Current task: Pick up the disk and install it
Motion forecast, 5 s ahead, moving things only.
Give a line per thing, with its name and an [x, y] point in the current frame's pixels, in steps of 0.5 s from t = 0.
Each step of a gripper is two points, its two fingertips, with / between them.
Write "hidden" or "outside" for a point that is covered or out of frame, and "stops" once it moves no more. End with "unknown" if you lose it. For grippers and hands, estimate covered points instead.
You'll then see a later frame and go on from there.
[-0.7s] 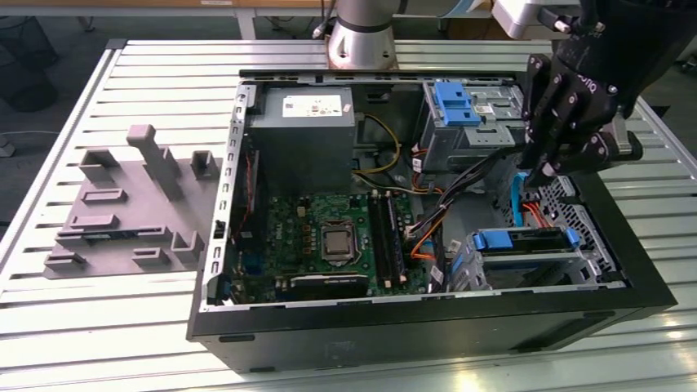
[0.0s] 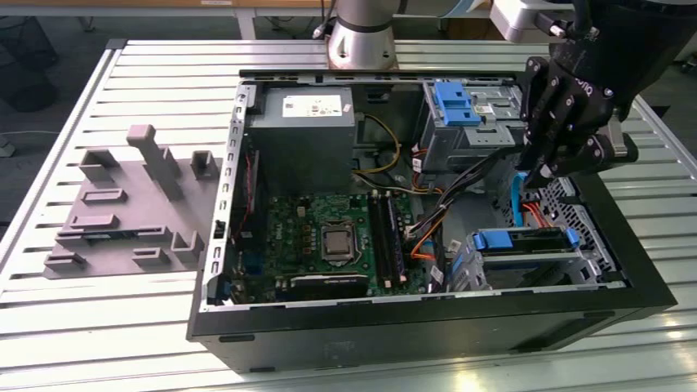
gripper: [527, 169]/[535, 185] [525, 170]/[534, 186] [525, 172]/[533, 188] [524, 174]/[533, 190] [526, 177]/[531, 187] [528, 182]/[529, 182] [528, 182]/[529, 183] [527, 179]/[530, 185] [526, 178]/[532, 189] [527, 182]/[533, 193] [525, 187]/[532, 198]

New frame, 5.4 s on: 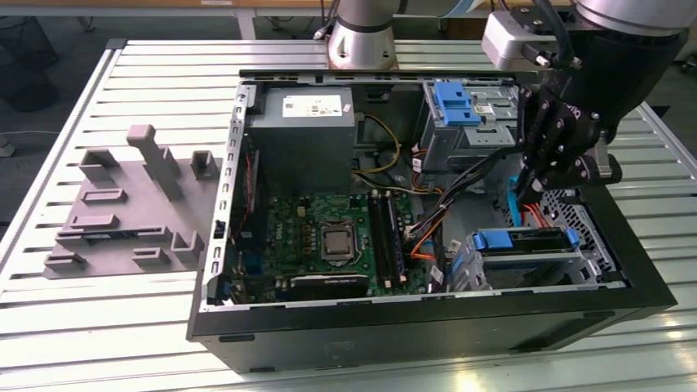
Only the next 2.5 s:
gripper: [525, 193]/[528, 199] [525, 196]/[528, 200] [525, 202]/[528, 206] stops

